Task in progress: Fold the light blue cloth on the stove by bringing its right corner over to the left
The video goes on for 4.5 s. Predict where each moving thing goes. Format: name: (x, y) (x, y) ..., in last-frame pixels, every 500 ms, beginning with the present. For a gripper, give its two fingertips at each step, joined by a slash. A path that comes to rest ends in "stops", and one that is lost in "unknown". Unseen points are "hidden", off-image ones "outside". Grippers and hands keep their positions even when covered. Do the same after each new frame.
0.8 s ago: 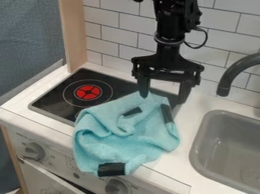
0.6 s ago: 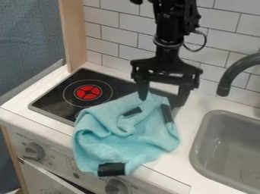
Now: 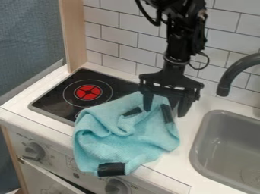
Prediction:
light blue cloth: (124, 133) (124, 133) (125, 133) (126, 133) (128, 133) (128, 133) (121, 133) (114, 135) (108, 137) (108, 137)
black robot gripper: (147, 111)/(180, 117) (153, 115)/(184, 122) (159, 119)/(184, 125) (165, 121)/(179, 124) (171, 118)/(180, 120) (166, 107)/(175, 109) (133, 96)/(142, 97) (115, 104)/(123, 106) (105, 111)/(113, 112) (94, 108)/(119, 113)

